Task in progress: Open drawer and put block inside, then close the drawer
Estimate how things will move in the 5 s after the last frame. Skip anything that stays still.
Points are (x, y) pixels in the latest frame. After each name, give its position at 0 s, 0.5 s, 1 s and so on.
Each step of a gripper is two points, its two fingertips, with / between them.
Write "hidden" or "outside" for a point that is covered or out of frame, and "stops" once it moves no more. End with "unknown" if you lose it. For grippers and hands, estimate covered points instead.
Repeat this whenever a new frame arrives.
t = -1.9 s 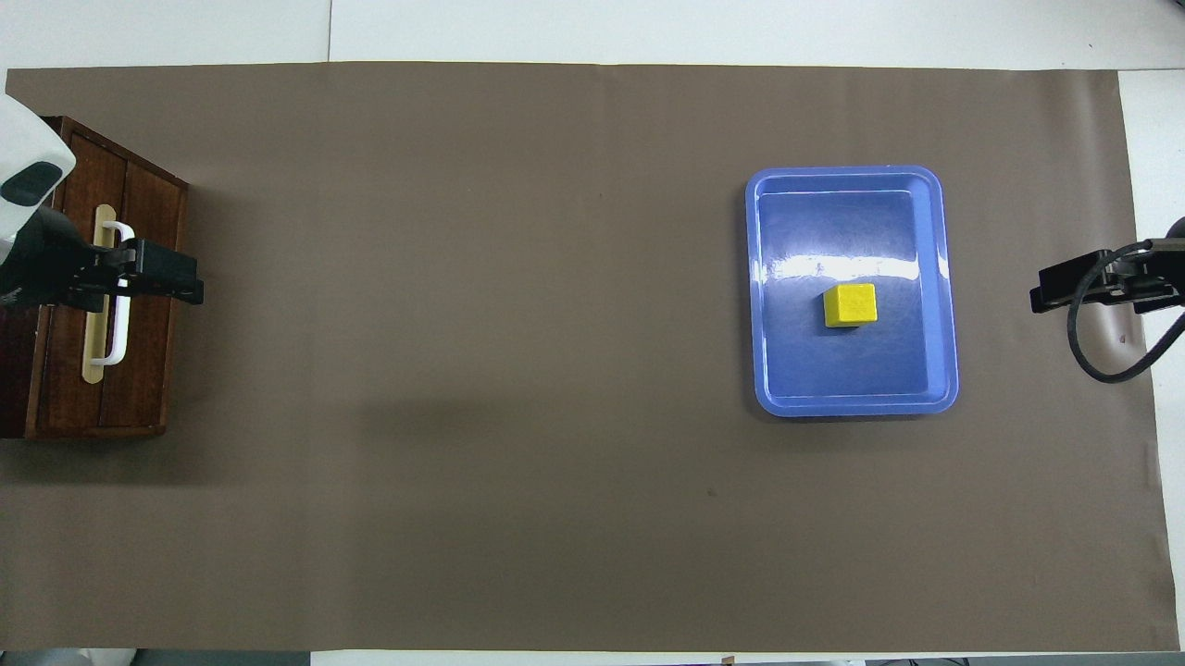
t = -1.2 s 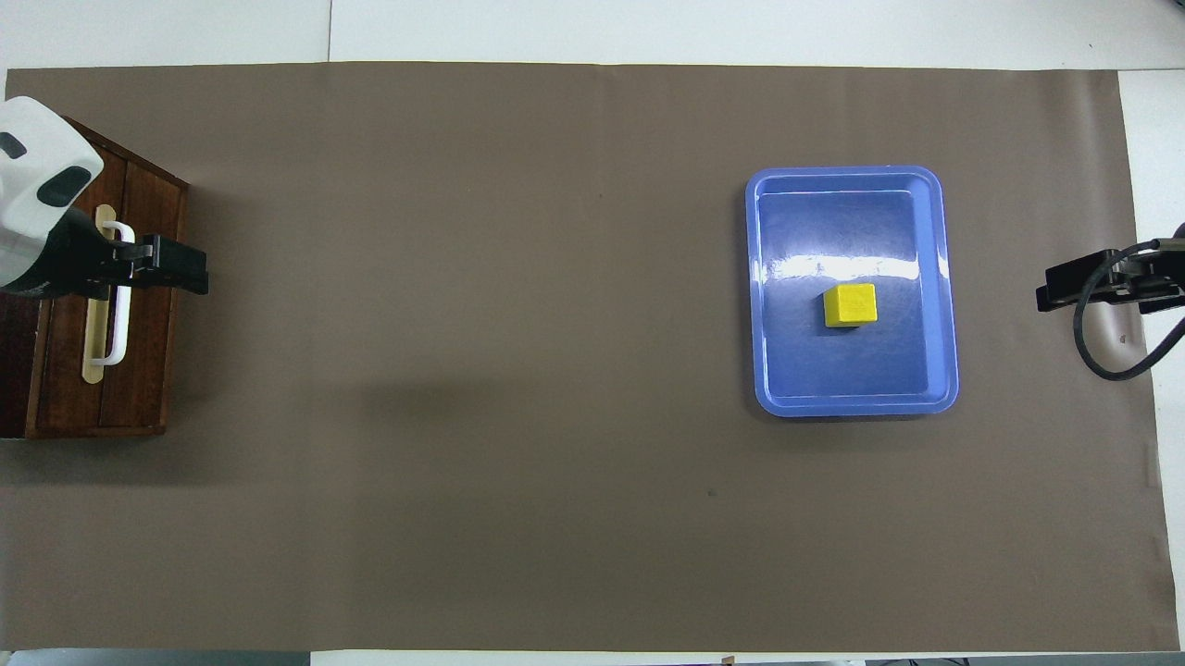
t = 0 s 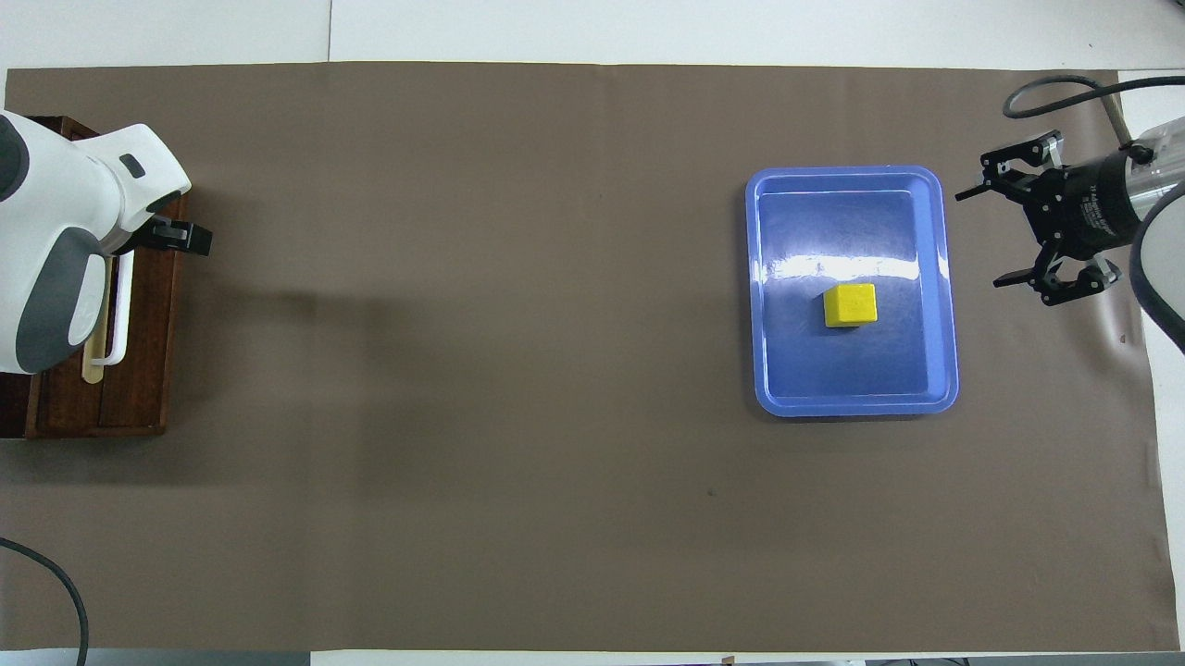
yellow block: (850, 305) (850, 305) (850, 305) (850, 305) (850, 305) (850, 305) (850, 305) (850, 306) (850, 308) (854, 285) (816, 250)
wooden drawer with white handle: (82, 285) (82, 285) (82, 285) (100, 283) (121, 282) (143, 282) (158, 277) stops
robot's left gripper: (179, 239)/(89, 223) (176, 256)/(89, 240) (199, 274)/(117, 260) (265, 259)/(185, 254) (338, 251)/(262, 254) (373, 251)/(297, 256) (348, 227)/(270, 238) (332, 214)/(254, 230) (325, 206)/(246, 225) (321, 212)/(240, 234) (338, 211)/(264, 252)
robot's right gripper: (998, 275)/(963, 196) (948, 301)/(936, 224) (916, 315)/(907, 242) (896, 320)/(889, 253) (888, 319)/(882, 253) (863, 328)/(859, 265) (857, 338)/(852, 275) (853, 341)/(849, 279) (846, 331)/(844, 291) (846, 319)/(844, 282) (828, 268)/(826, 226)

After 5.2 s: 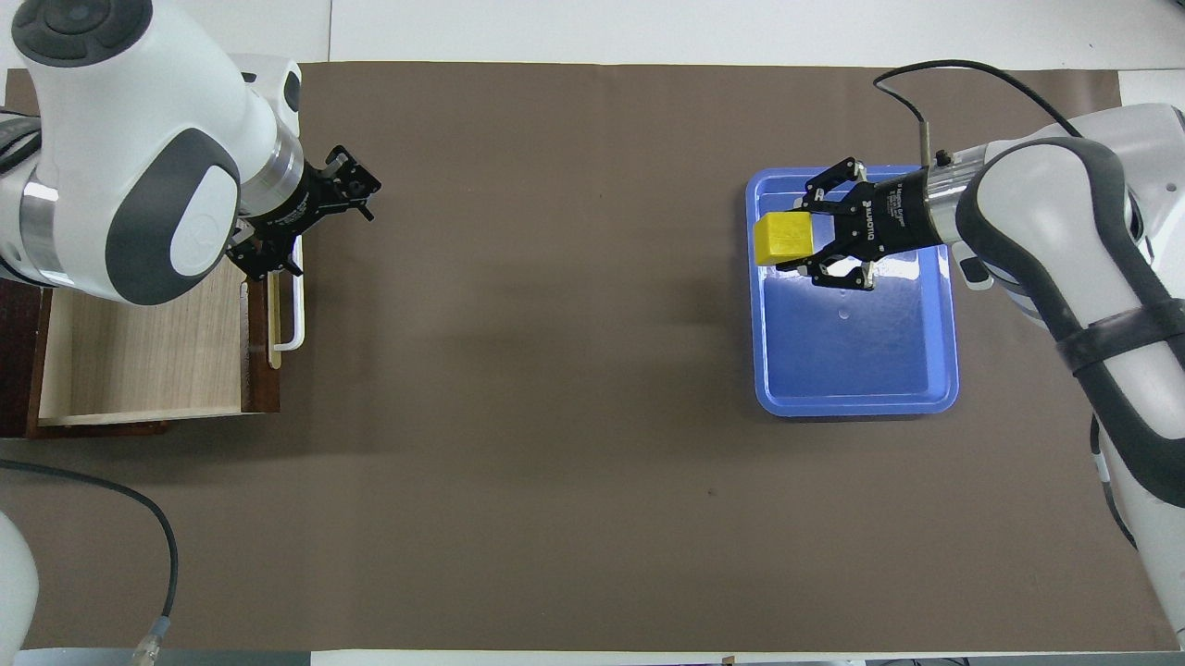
yellow block: (783, 237) (685, 244) (548, 246) (518, 241) (523, 239) (527, 240) (529, 242) (530, 242) (531, 245) (469, 238) (370, 226)
robot's left gripper: (356, 211)/(290, 262) (397, 191)/(374, 270) (479, 206)/(476, 288) (496, 207)/(497, 291) (492, 195)/(500, 278) (495, 200)/(504, 279) (511, 216)/(516, 274) (511, 221)/(514, 268) (515, 219)/(519, 267) (449, 219)/(453, 265) (293, 188)/(293, 234)
robot's right gripper: (778, 263)/(774, 221) (639, 277)/(638, 233) (540, 276)/(540, 231) (526, 267)/(526, 223) (529, 266)/(529, 222) (531, 266)/(531, 221) (533, 271)/(532, 226) (535, 272)/(532, 228) (561, 267)/(564, 193) (686, 242)/(685, 165) (878, 282)/(836, 203)

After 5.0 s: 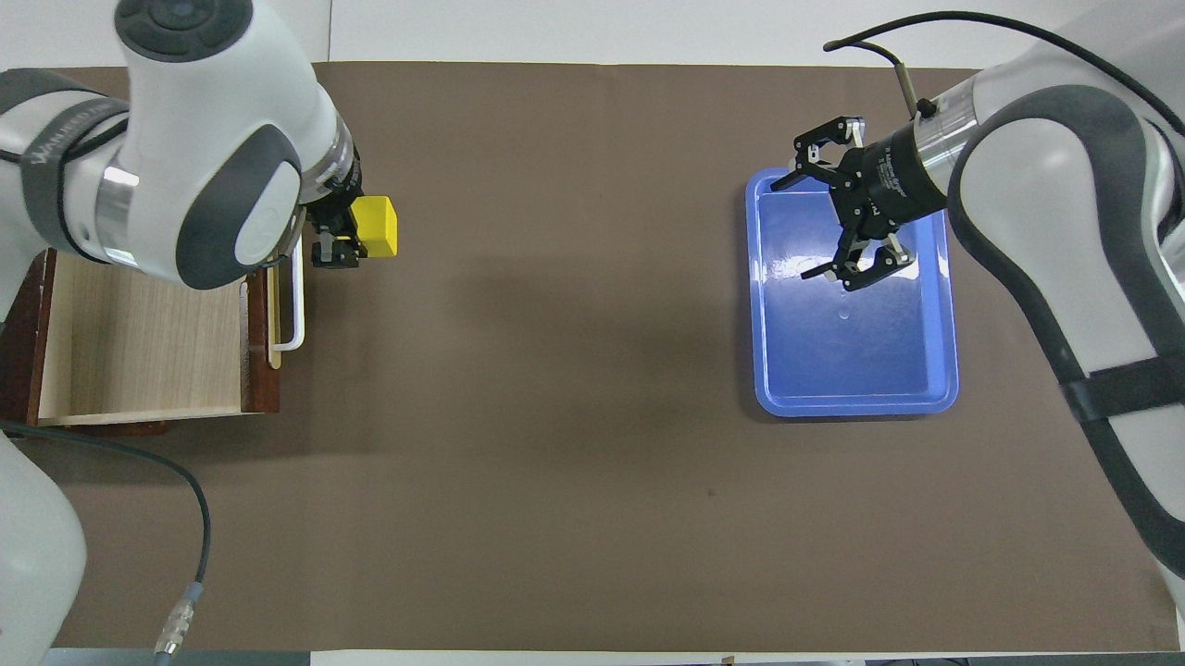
yellow block: (368, 226) (225, 207) (145, 209) (144, 231) (155, 250) (163, 259) hidden hidden (165, 266) hidden hidden
wooden drawer with white handle: (161, 276) (161, 276) (161, 276) (161, 276) (161, 276) (161, 276) (161, 276) (158, 276) (132, 278) (100, 280) (88, 282)
robot's left gripper: (289, 187)/(289, 233) (202, 182)/(199, 228) (122, 186)/(118, 232) (130, 214)/(128, 258) (136, 224)/(132, 278) (160, 174)/(160, 254) (295, 217)/(286, 292) (264, 227)/(260, 300) (218, 216)/(212, 291) (101, 204)/(90, 282) (68, 206)/(51, 283)
robot's right gripper: (882, 282)/(839, 204) (1121, 313)/(1023, 279) (1136, 324)/(1038, 316) (1141, 320)/(1043, 321) (1144, 313)/(1044, 313) (1146, 312)/(1046, 313) (1146, 312)/(1046, 314) (1145, 313)/(1046, 318) stops

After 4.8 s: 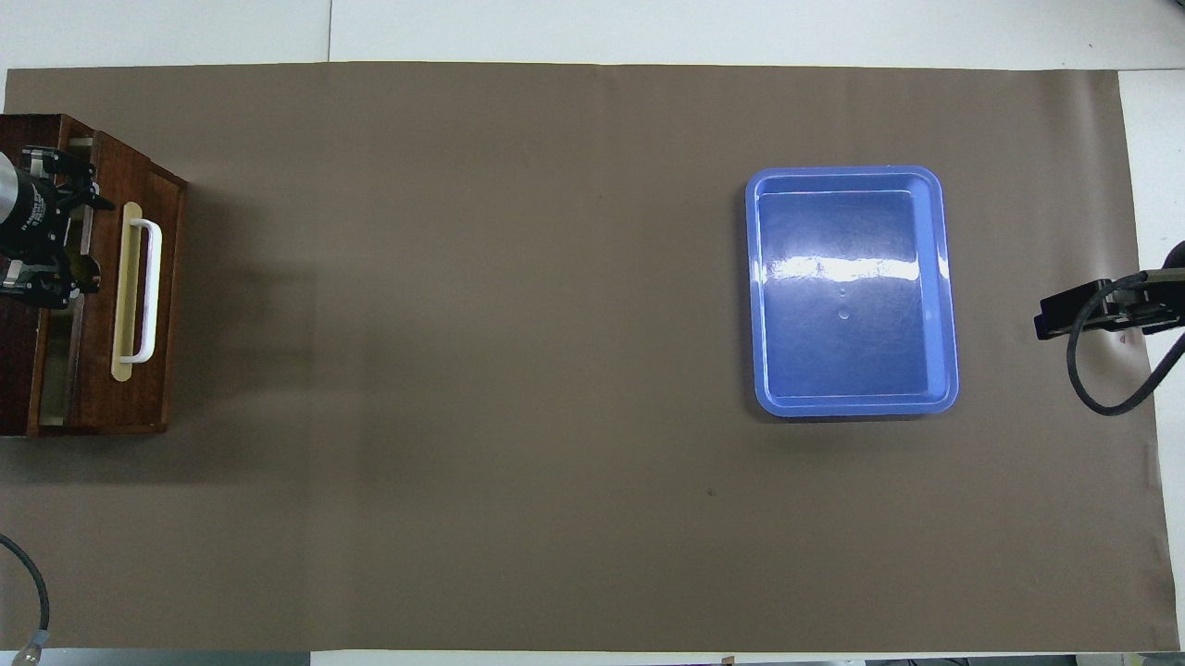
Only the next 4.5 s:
robot's left gripper: (73, 205)/(56, 283) (69, 206)/(52, 284) (69, 202)/(55, 280) (102, 209)/(100, 284) (85, 207)/(85, 282) (77, 205)/(73, 281) (69, 208)/(18, 285) (150, 261)/(56, 304) (154, 308)/(51, 334) (153, 331)/(48, 348)

